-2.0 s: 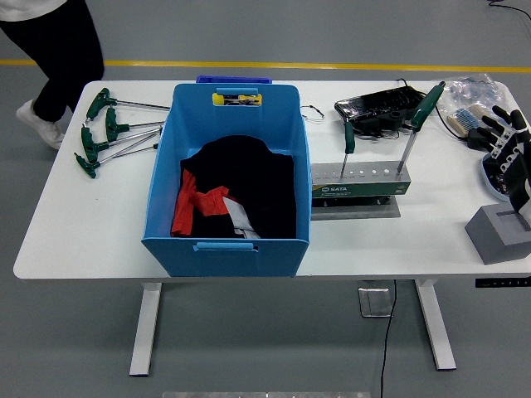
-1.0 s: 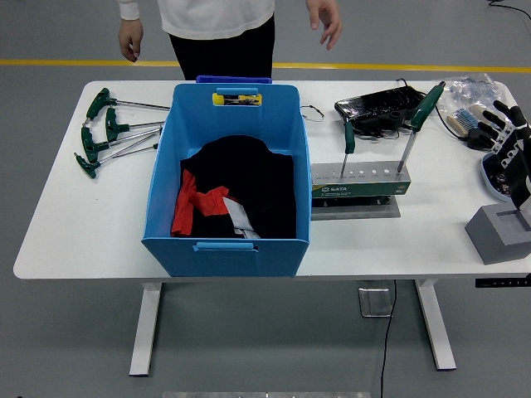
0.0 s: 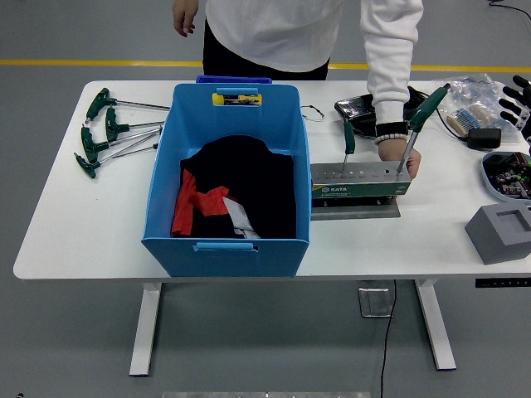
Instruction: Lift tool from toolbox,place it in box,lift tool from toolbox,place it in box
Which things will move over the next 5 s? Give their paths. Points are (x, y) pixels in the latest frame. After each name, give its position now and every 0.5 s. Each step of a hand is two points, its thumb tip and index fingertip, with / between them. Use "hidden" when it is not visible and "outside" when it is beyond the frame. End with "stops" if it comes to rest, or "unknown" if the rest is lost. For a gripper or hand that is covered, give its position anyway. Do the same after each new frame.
right robot hand: (529, 95)/(514, 77) (474, 119)/(480, 67) (440, 147)/(436, 74) (427, 138)/(423, 76) (415, 137)/(416, 90) (416, 136)/(428, 103) (423, 142)/(443, 126) (425, 138)/(448, 124) (421, 143)/(448, 127) (417, 142)/(444, 126) (418, 138)/(446, 124)
left robot hand: (20, 394)/(0, 396) (20, 390)/(0, 396) (21, 387)/(0, 396) (24, 383)/(0, 396) (25, 382)/(0, 396) (28, 378)/(0, 396) (29, 373)/(0, 396) (29, 370)/(0, 396) (27, 371)/(0, 396) (27, 368)/(0, 396) (26, 367)/(0, 396)
human hand on the left: (188, 29)/(185, 36) (194, 41)/(191, 47) (198, 44)/(195, 49) (199, 46)/(196, 51) (198, 46)/(196, 51) (198, 44)/(195, 49) (198, 45)/(196, 50) stops

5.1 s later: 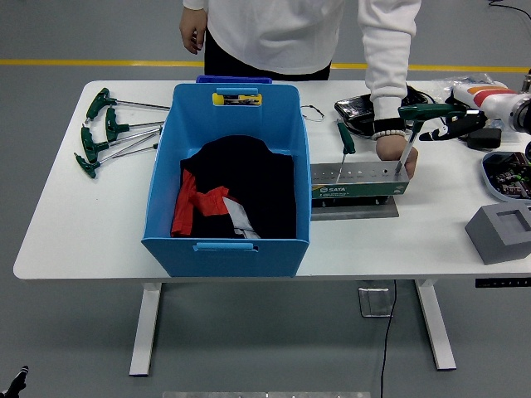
right robot hand: (419, 138)/(446, 124) (415, 138)/(443, 124) (409, 140)/(437, 124) (406, 140)/(433, 124) (406, 141)/(434, 124) (407, 139)/(435, 122) (409, 135)/(436, 119) (406, 136)/(431, 119) (408, 134)/(417, 123) (404, 126)/(413, 117) (402, 119)/(412, 112)
human hand on the left: (199, 49)/(197, 54) (200, 49)/(197, 54) (200, 49)/(197, 54) (200, 50)/(197, 55) (200, 51)/(198, 56) (201, 51)/(198, 56) (201, 51)/(198, 56) (201, 50)/(197, 55) (200, 50)/(197, 55) (189, 50)/(186, 55) (169, 58)/(167, 67)
human hand on the right: (383, 168)/(395, 187) (383, 168)/(395, 187) (383, 168)/(395, 187) (383, 168)/(395, 187) (383, 168)/(395, 187) (383, 168)/(395, 187) (382, 167)/(394, 186) (380, 164)/(396, 177) (385, 164)/(399, 177) (387, 141)/(396, 150) (350, 72)/(358, 80)

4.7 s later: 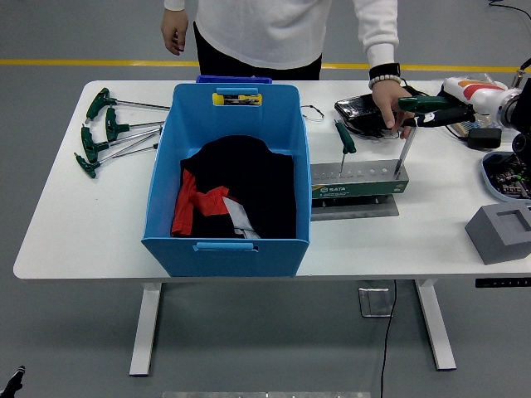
large green T-handle hex key: (421, 129) (421, 126) (420, 121) (417, 117) (415, 107) (416, 87) (407, 64) (352, 46) (272, 96) (243, 174) (230, 227)
small green T-handle hex key: (344, 149) (344, 149) (340, 149) (336, 149) (331, 149) (329, 149) (333, 150) (347, 153) (353, 154) stops
green and silver metal tool rack: (357, 190) (357, 190) (353, 189) (349, 189) (345, 187) (343, 187) (347, 189) (359, 192) (364, 192) stops
blue plastic box: (229, 180) (229, 180) (229, 180) (229, 180) (225, 180) (223, 181) (223, 181) (224, 182) (246, 184) stops
right robot hand: (402, 123)/(412, 115) (402, 117)/(412, 110) (408, 110)/(416, 110) (408, 105)/(416, 109) (403, 92)/(412, 97) (404, 70)/(415, 73) (394, 48)/(406, 47) (343, 30)/(354, 25) (260, 88)/(269, 78) (234, 172)/(239, 138) (244, 212)/(231, 169)
left robot hand: (22, 366)/(0, 396) (22, 370)/(0, 396) (22, 370)/(0, 396) (22, 372)/(0, 396) (21, 376)/(0, 396) (19, 380)/(0, 396) (16, 384)/(0, 396) stops
human hand on the left: (181, 50)/(178, 55) (162, 64)/(159, 75) (151, 73)/(139, 83) (149, 78)/(132, 85) (160, 65)/(150, 72) (178, 38)/(174, 46) (182, 37)/(177, 44) (202, 82)/(189, 81) (229, 96)/(212, 92) (231, 97)/(209, 90) (231, 98)/(208, 90)
human hand on the right: (390, 127)/(395, 134) (323, 35)/(333, 43) (290, 30)/(294, 37) (299, 40)/(299, 47) (312, 91)/(318, 105) (307, 145)/(320, 159) (309, 161)/(323, 171) (325, 165)/(337, 175) (331, 165)/(342, 176) stops

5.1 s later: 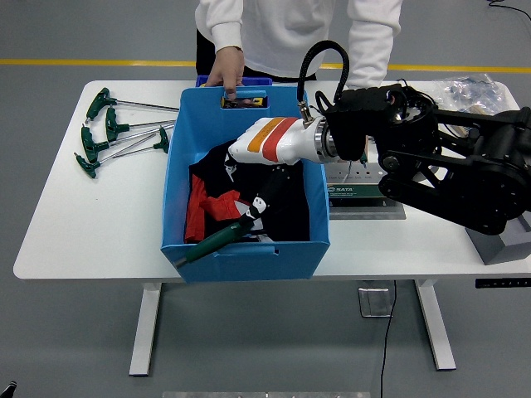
large green T-handle hex key: (228, 236) (224, 243) (222, 245) (220, 208) (233, 165) (232, 203) stops
right robot hand: (246, 218)/(230, 174) (265, 166)/(259, 129) (303, 128)/(303, 86) (361, 92)/(374, 57) (400, 71)/(416, 55) (444, 53)/(431, 78) (470, 89)/(433, 114) (465, 117)/(427, 143) (435, 136)/(397, 163) (417, 134)/(381, 163) (408, 131)/(373, 158)
human hand on the left: (231, 98)/(208, 90) (223, 94)/(183, 94) (231, 164)/(194, 180) (250, 192)/(232, 208) (253, 148)/(240, 155) (247, 182)/(236, 194) (193, 54)/(191, 69) (187, 23)/(183, 27) (189, 27)/(185, 32) stops

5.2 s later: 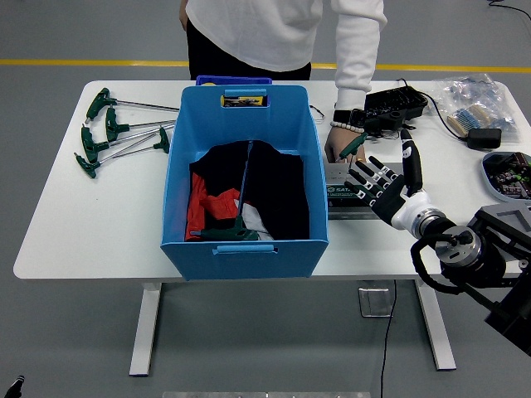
right robot hand: (404, 130)/(370, 157) (400, 128)/(367, 156) (398, 126)/(365, 154) (400, 124)/(367, 151) (397, 122)/(365, 150) (387, 125)/(357, 153) (397, 115)/(366, 143) (387, 118)/(358, 147) (402, 122)/(371, 150) (391, 120)/(360, 149) (384, 119)/(353, 147)
left robot hand: (22, 376)/(0, 396) (24, 373)/(0, 396) (26, 369)/(0, 396) (26, 367)/(0, 396) (26, 366)/(0, 395) (25, 365)/(0, 394) (27, 360)/(0, 389) stops

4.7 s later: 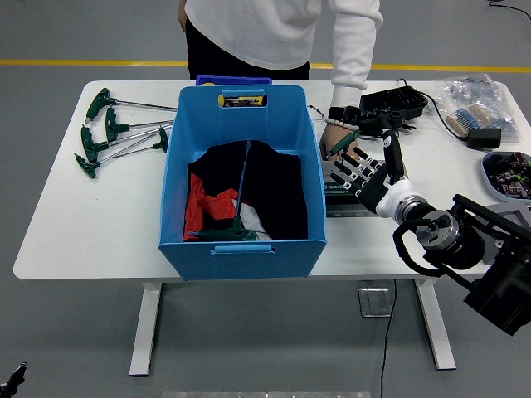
small green T-handle hex key: (344, 154) (343, 154) (342, 154) (344, 151) (345, 150) (345, 149) (344, 147) (345, 146) (349, 141) (355, 117) (362, 73)
right robot hand: (386, 119)/(355, 148) (382, 118)/(352, 147) (380, 115)/(350, 144) (382, 110)/(353, 140) (383, 107)/(354, 137) (381, 109)/(352, 138) (380, 107)/(351, 136) (377, 101)/(350, 132) (377, 89)/(347, 119) (387, 60)/(350, 90) (405, 11)/(362, 40)
left robot hand: (25, 362)/(0, 391) (26, 359)/(0, 388) (27, 356)/(0, 385) (28, 352)/(0, 381) (29, 349)/(0, 378) (30, 347)/(0, 376) (31, 346)/(0, 375) (31, 344)/(0, 373) (30, 345)/(0, 374) (29, 350)/(0, 379) (30, 354)/(0, 383)
human hand on the left: (188, 27)/(184, 33) (191, 32)/(187, 38) (195, 33)/(191, 39) outside outside (114, 8)/(108, 13) outside outside outside outside outside
human hand on the right: (325, 161)/(337, 172) (326, 160)/(338, 172) (329, 160)/(340, 171) (333, 150)/(343, 163) (312, 76)/(321, 85) (237, 2)/(244, 5) (131, 30)/(124, 40) (45, 14)/(51, 25) outside outside outside

